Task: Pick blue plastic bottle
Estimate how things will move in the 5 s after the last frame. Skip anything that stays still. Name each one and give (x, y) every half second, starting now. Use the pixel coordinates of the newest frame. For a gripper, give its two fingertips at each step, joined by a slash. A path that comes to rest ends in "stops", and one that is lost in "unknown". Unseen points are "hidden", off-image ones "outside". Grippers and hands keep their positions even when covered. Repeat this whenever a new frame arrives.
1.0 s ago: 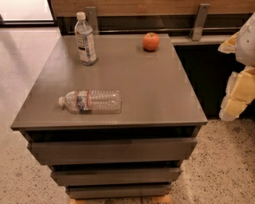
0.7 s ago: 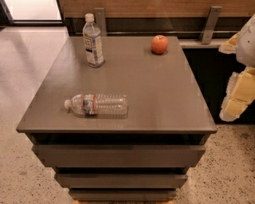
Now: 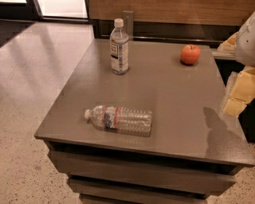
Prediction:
robot gripper: (226, 114)/(219, 49) (223, 109)/(216, 46) (212, 94)/(208, 38) (192, 82)/(194, 35) (184, 77)/(189, 34) (173, 73)/(178, 31) (163, 69)/(168, 28) (153, 67)/(159, 29) (143, 66)/(150, 29) (133, 64)/(141, 29) (125, 63)/(133, 31)

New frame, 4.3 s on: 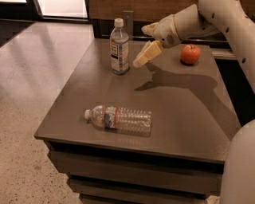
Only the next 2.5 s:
robot gripper: (136, 65)/(143, 29) (128, 63)/(136, 30) (120, 62)/(128, 31) (115, 59)/(123, 33) (114, 54)/(122, 34) (114, 51)/(122, 34)

